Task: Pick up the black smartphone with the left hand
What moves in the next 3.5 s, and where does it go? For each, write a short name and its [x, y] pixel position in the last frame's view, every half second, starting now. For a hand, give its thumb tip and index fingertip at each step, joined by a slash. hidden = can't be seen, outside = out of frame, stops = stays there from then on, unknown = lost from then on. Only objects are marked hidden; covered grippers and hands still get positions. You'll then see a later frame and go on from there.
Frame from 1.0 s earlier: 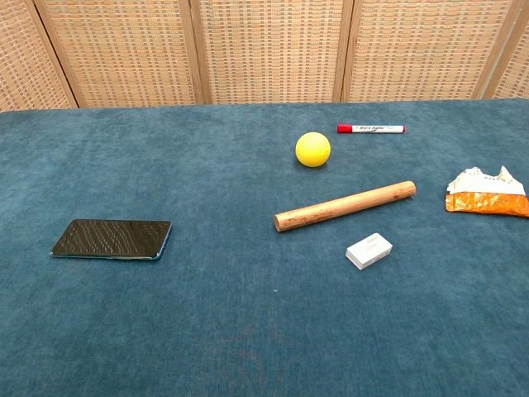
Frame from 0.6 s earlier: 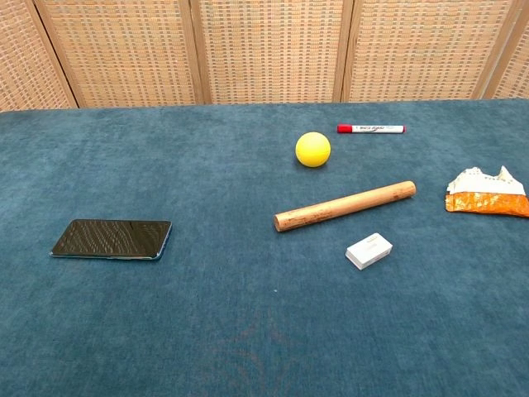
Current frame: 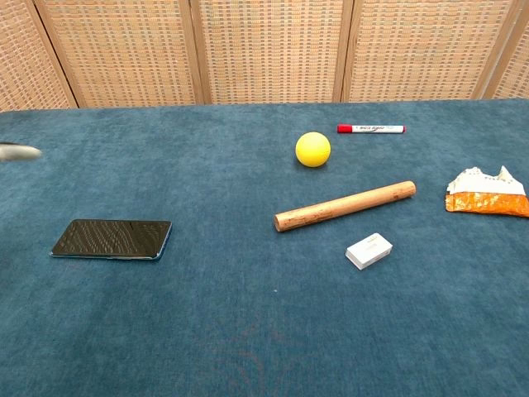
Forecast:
black smartphone with light blue back: [113, 239] [113, 239] [113, 239] [114, 238] [116, 236] [116, 235] [121, 213] [140, 184]
left robot hand: [0, 230]/[41, 153] [78, 259]/[120, 182] [88, 261]/[127, 186] [97, 258]/[131, 201] [99, 258]/[130, 205] [104, 256]/[129, 219] [107, 220]/[126, 207] [125, 164]/[137, 151]

